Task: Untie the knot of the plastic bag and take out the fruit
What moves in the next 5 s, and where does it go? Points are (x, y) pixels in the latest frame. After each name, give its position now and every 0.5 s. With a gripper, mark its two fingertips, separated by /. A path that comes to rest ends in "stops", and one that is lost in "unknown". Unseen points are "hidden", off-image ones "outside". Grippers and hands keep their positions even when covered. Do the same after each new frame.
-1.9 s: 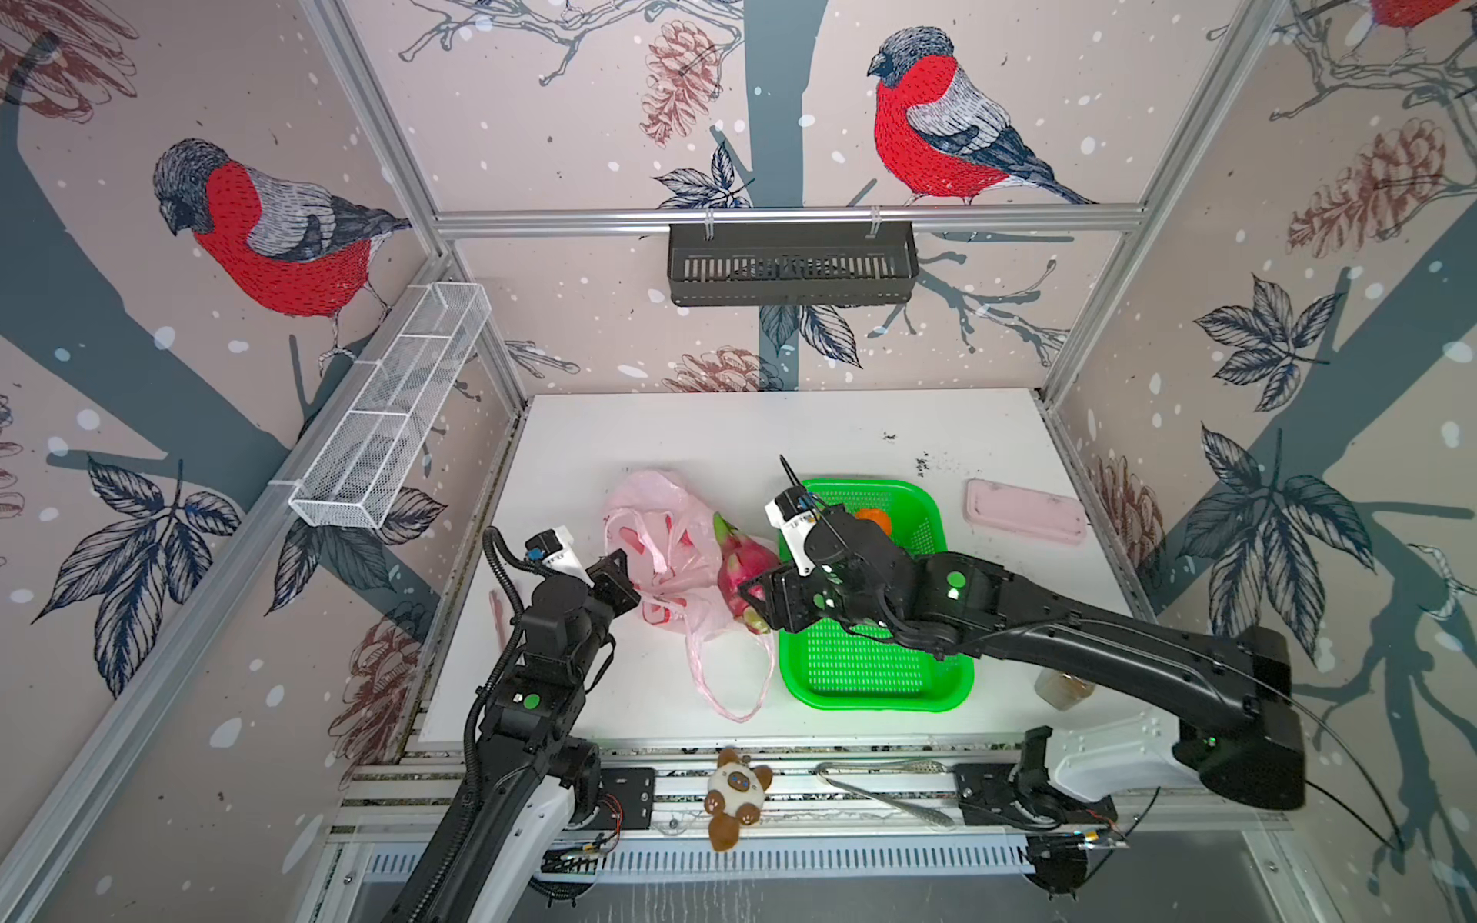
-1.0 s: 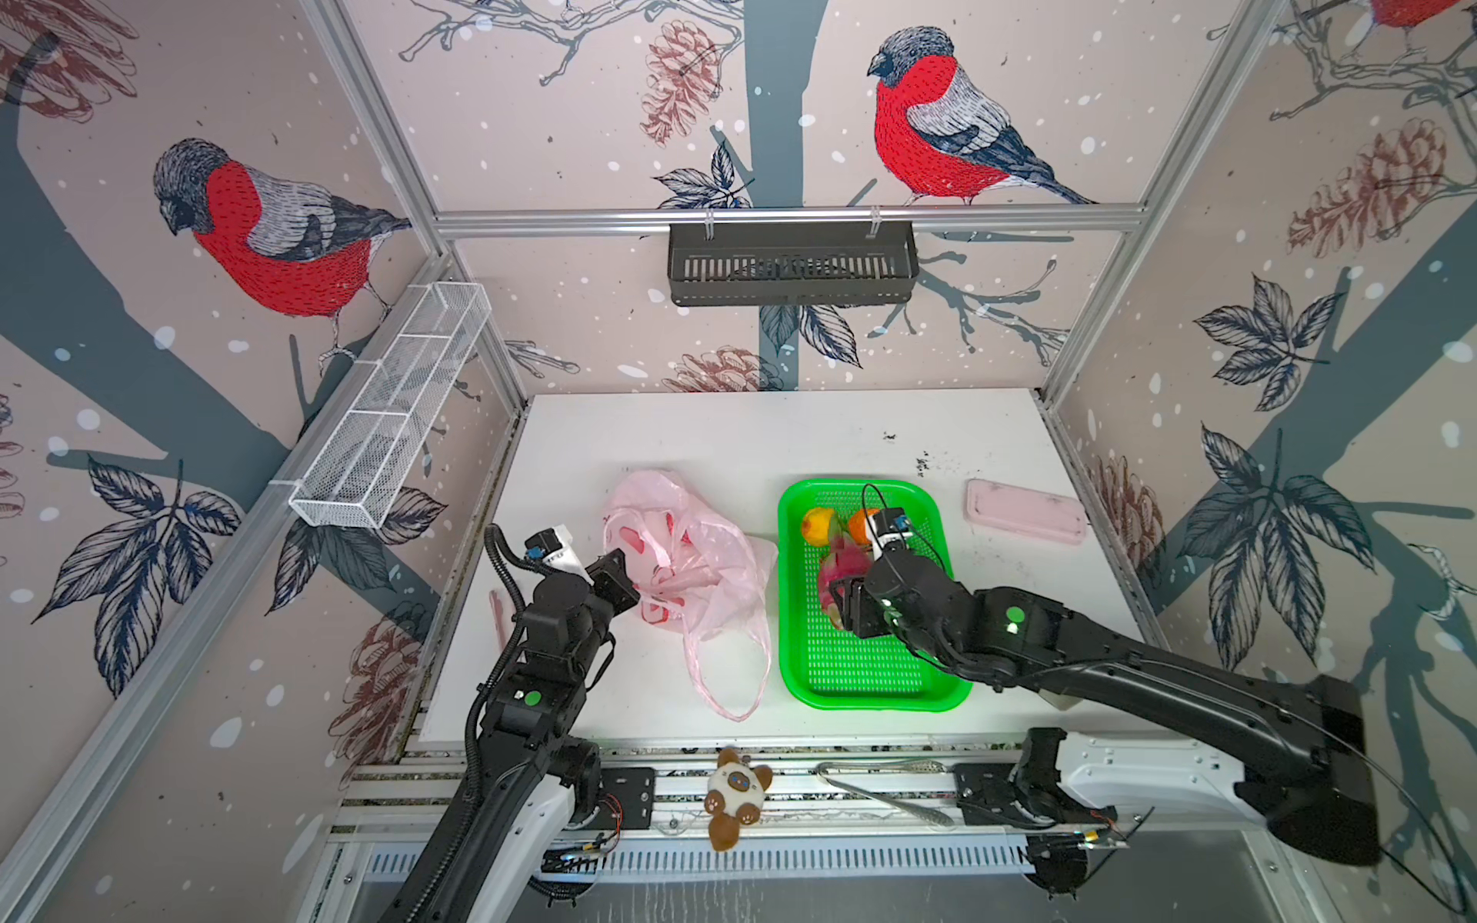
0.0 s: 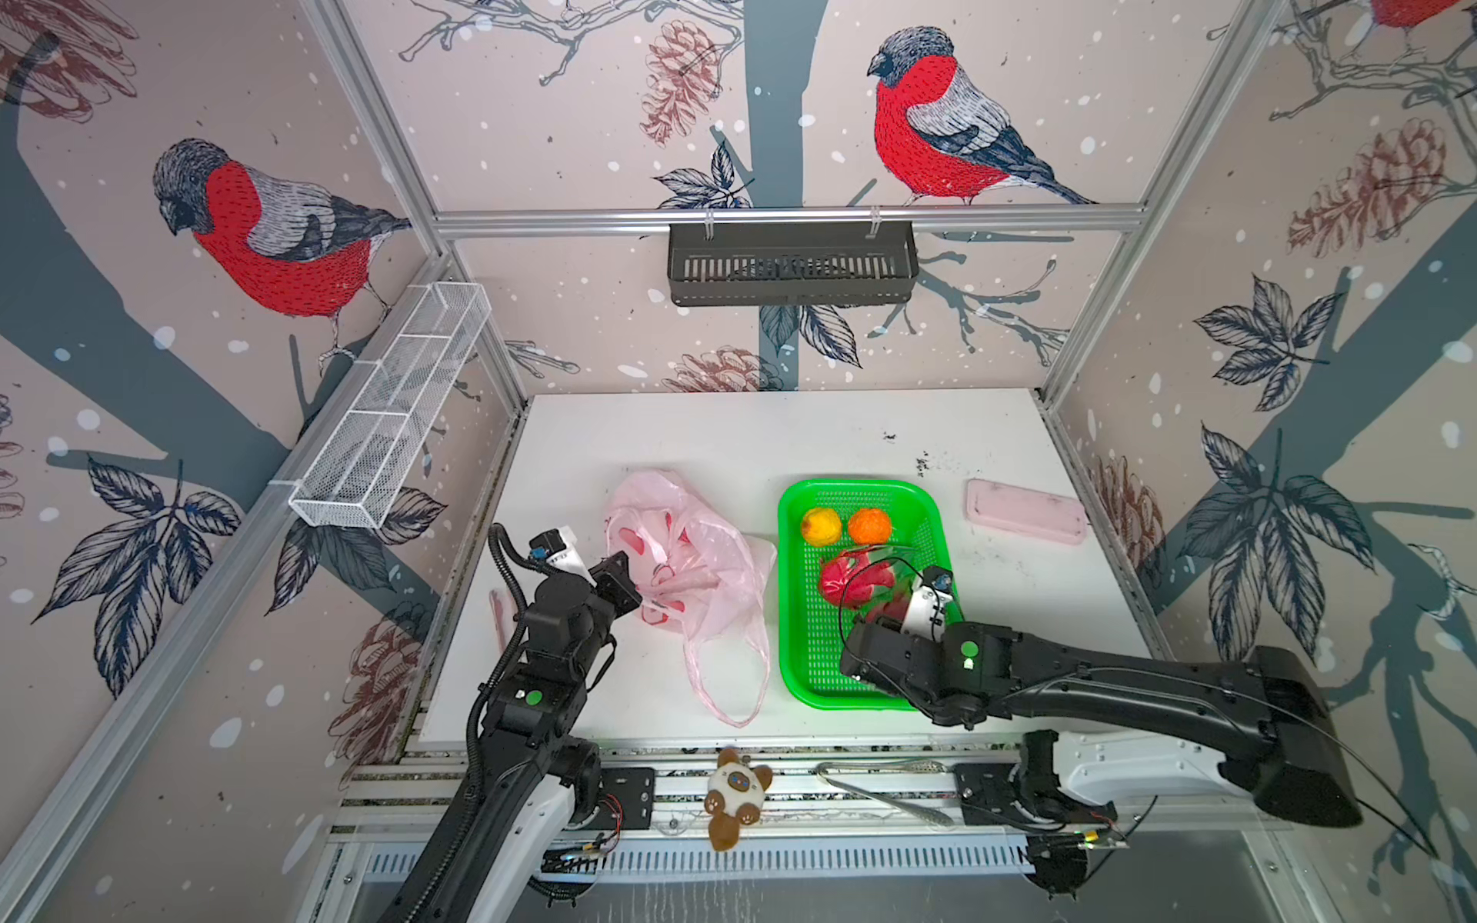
robot's left gripper: (622, 554)/(623, 554) (622, 555)/(623, 554) (622, 555)/(623, 554) (622, 555)/(623, 554) (626, 557)/(627, 556) (631, 562)/(632, 561) (641, 577)/(642, 577) (661, 592)/(661, 591) stops
robot's right gripper: (873, 628)/(911, 642) (875, 623)/(910, 636) (864, 618)/(914, 635) (851, 601)/(910, 619) (740, 585)/(784, 576) (657, 581)/(690, 571) (646, 557)/(680, 554) (644, 542)/(687, 544) (649, 529)/(697, 536) (662, 520)/(700, 528) (669, 521)/(689, 524)

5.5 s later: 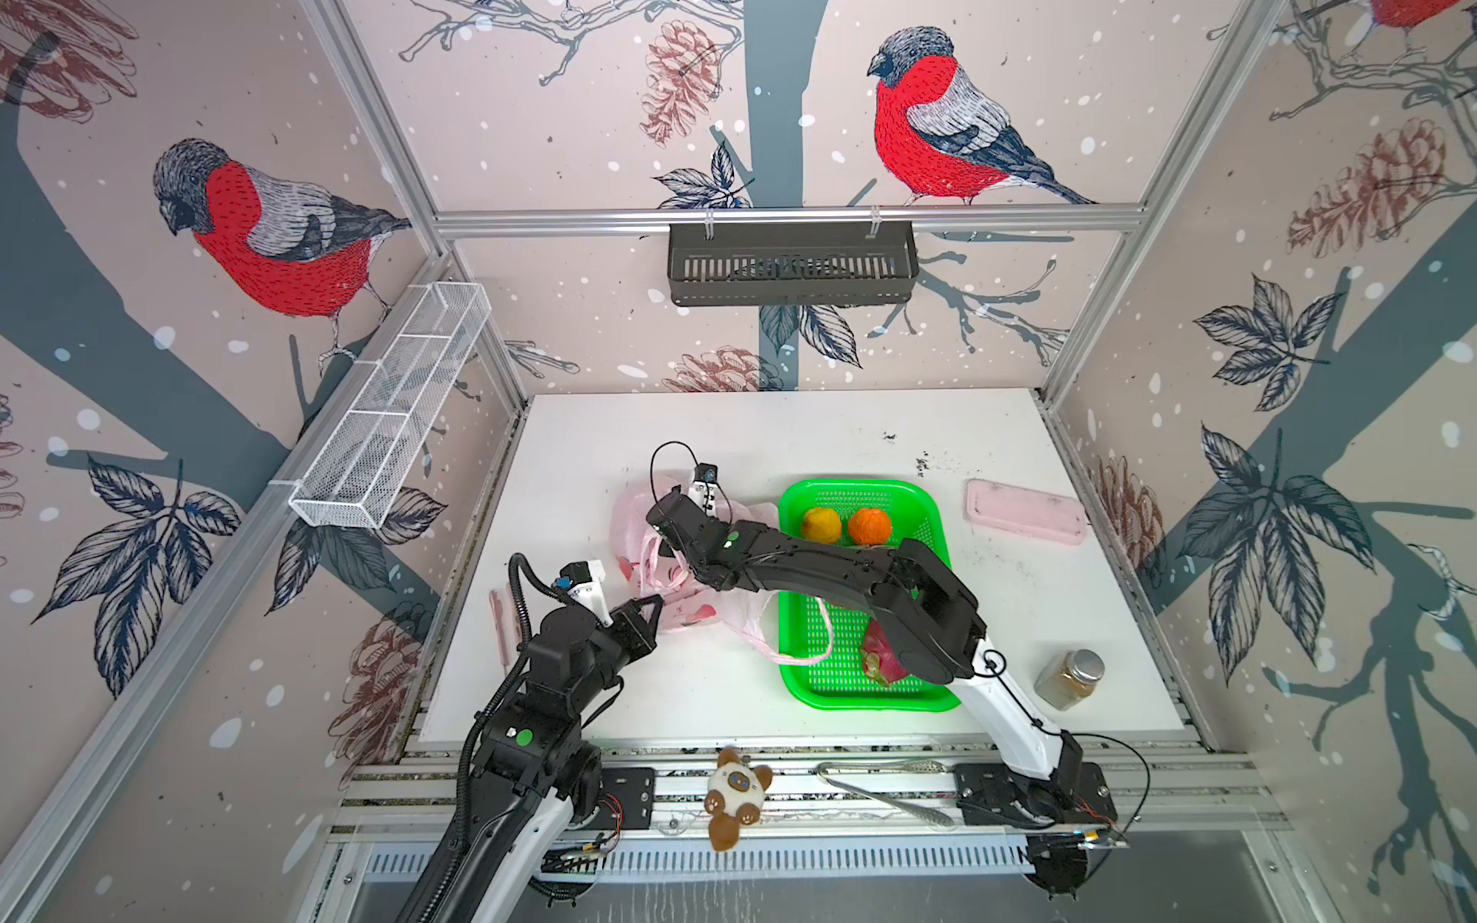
pink plastic bag: (695, 563) (693, 561) (688, 557) (683, 549) (674, 538) (672, 533) stops
small round red fruit: hidden hidden (676, 549) (676, 570) (715, 551) (782, 538) (814, 569) (820, 600) (815, 631) (817, 635) hidden
robot's left gripper: (659, 599)/(660, 598) (650, 584)/(651, 584) (643, 567)/(644, 566) (634, 552)/(635, 551) (622, 542)/(623, 542) (605, 527)/(607, 526) (609, 519)/(610, 518) (602, 518)/(623, 505) (589, 519)/(634, 493) (581, 523)/(628, 497) (571, 527)/(621, 501)
robot's right gripper: (668, 522)/(689, 525) (668, 528)/(690, 529) (665, 547)/(688, 544) (672, 575)/(696, 568) (714, 559)/(739, 552) (779, 545)/(804, 542) (814, 577)/(839, 575) (816, 609)/(840, 607) (808, 640)/(832, 638) (813, 642)/(837, 641) (803, 644)/(844, 643)

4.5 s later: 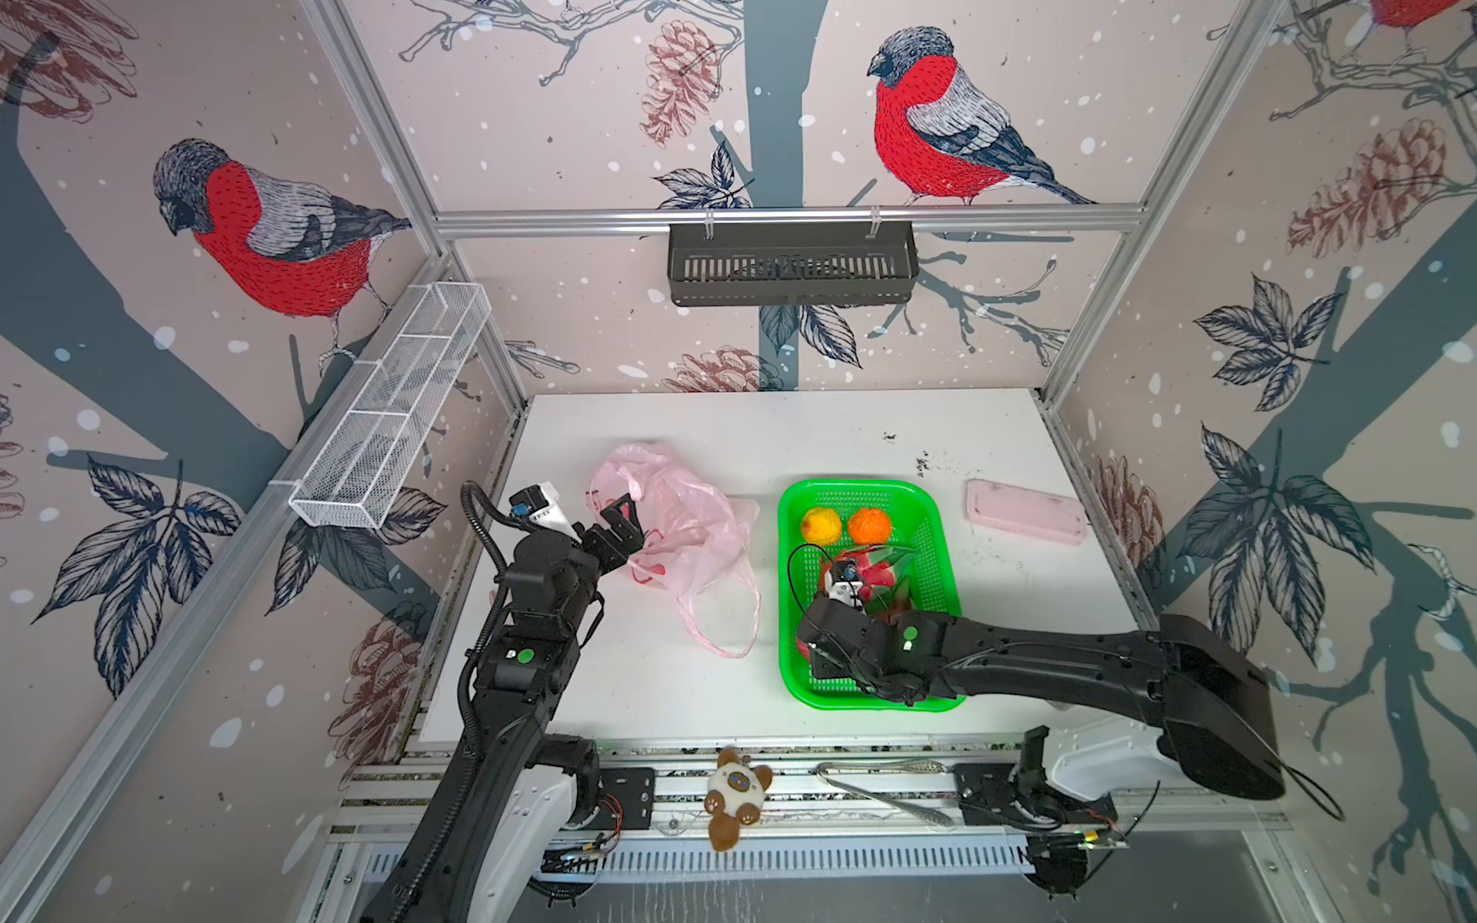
pink plastic bag: (674, 526) (672, 524) (672, 524) (672, 524) (674, 526) (678, 528) (679, 531) (658, 531) (636, 531) stops
robot's left gripper: (582, 522)/(628, 497) (572, 526)/(621, 500) (566, 523)/(617, 497) (553, 511)/(609, 488) (545, 480)/(605, 460) (622, 458)/(677, 446) (604, 485)/(661, 475) (559, 523)/(617, 508) stops
robot's right gripper: (812, 642)/(836, 640) (804, 643)/(844, 642) (797, 639)/(843, 637) (795, 628)/(846, 627) (815, 606)/(871, 608) (893, 533)/(953, 547) (955, 496)/(1016, 516) (972, 490)/(1031, 511) (982, 488)/(1041, 507) (981, 497)/(1041, 512) (989, 507)/(1049, 522)

